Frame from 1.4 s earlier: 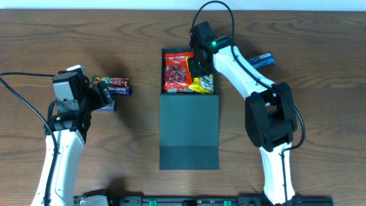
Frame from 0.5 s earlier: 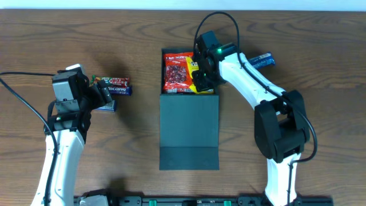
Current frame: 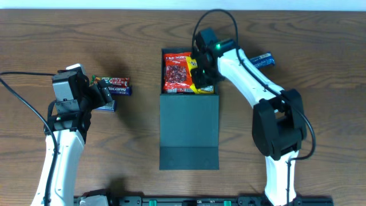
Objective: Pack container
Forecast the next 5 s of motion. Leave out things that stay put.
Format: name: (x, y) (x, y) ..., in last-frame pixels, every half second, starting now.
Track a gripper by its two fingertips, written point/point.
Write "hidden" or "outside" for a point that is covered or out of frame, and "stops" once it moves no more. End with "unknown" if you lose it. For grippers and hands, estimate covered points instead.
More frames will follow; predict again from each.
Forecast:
robot's right gripper: (200, 84)/(200, 84) (242, 50)/(242, 50) (246, 52)/(246, 53) (246, 50)/(246, 50) (260, 53)/(263, 69) (247, 53)/(254, 73) (245, 50)/(252, 70) (244, 56)/(250, 72) (244, 58)/(250, 72) (243, 62)/(249, 74) (244, 64)/(248, 73)

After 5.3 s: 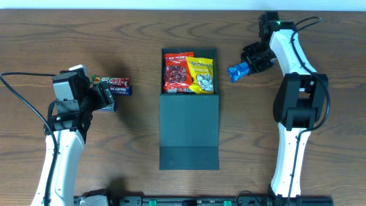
blue cookie pack: (252, 66) (225, 51) (210, 51) (207, 59) (207, 66) (208, 70) stops
robot's right gripper: (245, 64)/(249, 72) (230, 37)/(239, 42) (200, 58)/(210, 58) (205, 72)/(215, 72) (200, 73)/(220, 74) (199, 65)/(214, 67) (204, 25)/(204, 25) (210, 44)/(210, 44) (209, 43)/(209, 43) (205, 45)/(205, 45) (208, 51)/(208, 51)

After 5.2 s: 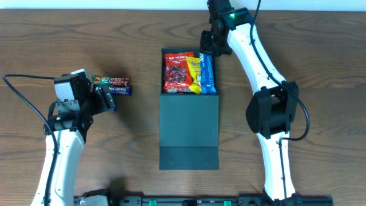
robot's left gripper: (83, 100)/(109, 92) (83, 100)/(109, 92) (83, 99)/(109, 92) (83, 99)/(109, 92) (83, 99)/(109, 91) (83, 99)/(109, 91) (83, 99)/(109, 91) (83, 99)/(109, 91) (81, 88)/(108, 82) (88, 85)/(114, 79) (90, 84)/(114, 74)
robot's right gripper: (208, 53)/(208, 53) (208, 55)/(208, 55) (209, 67)/(209, 67) (212, 74)/(212, 74) (208, 74)/(208, 74) (204, 81)/(204, 81) (208, 85)/(208, 85) (208, 83)/(208, 83) (221, 50)/(223, 50) (205, 38)/(233, 40) (208, 37)/(236, 39)

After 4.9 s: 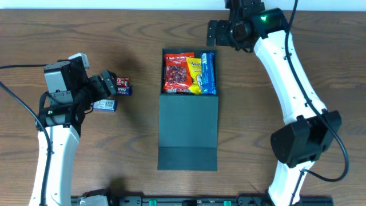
robot's left gripper: (90, 83)/(114, 75) (91, 80)/(111, 67) (97, 87)/(112, 66) (98, 81)/(110, 57) (106, 78)/(116, 55) (111, 83)/(122, 64) (111, 82)/(121, 67) (111, 82)/(120, 69) (113, 83)/(122, 70) (115, 85)/(123, 74) (115, 83)/(121, 76)

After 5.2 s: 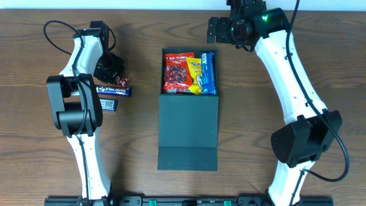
red and green KitKat bar: (111, 78) (109, 71) (143, 55) (178, 57) (197, 73) stops
robot's left gripper: (115, 83)/(119, 78) (113, 81)/(117, 78) (134, 49)/(139, 47) (194, 67)/(200, 68) (196, 79)/(201, 79) (189, 78)/(204, 79) (148, 57)/(169, 55) (105, 83)/(121, 72) (109, 98)/(122, 87) stops
robot's right gripper: (208, 33)/(237, 35) (209, 30)/(238, 33) (245, 18)/(273, 26) (277, 20)/(306, 32) (287, 23)/(316, 34) (289, 23)/(318, 34) (288, 23)/(318, 34) (287, 26)/(315, 37) (286, 27)/(315, 38) (286, 28)/(315, 39) (286, 30)/(314, 41)

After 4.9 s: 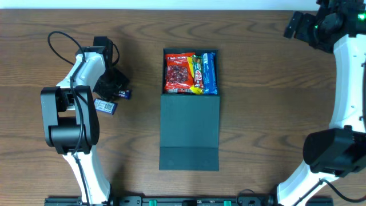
dark blue Dairy Milk bar: (112, 91) (112, 91) (112, 90) (112, 90) (114, 85) (128, 72) (179, 55) (186, 67) (186, 70) (184, 73) (184, 73)
robot's left gripper: (112, 99)/(123, 88) (110, 97)/(121, 87) (112, 97)/(121, 88) (114, 96)/(120, 89) (115, 96)/(119, 92) (126, 66)/(131, 64) (177, 59)/(182, 59) (184, 71)/(188, 71) (180, 72)/(194, 73) (165, 68)/(180, 69) (78, 73)/(90, 66)

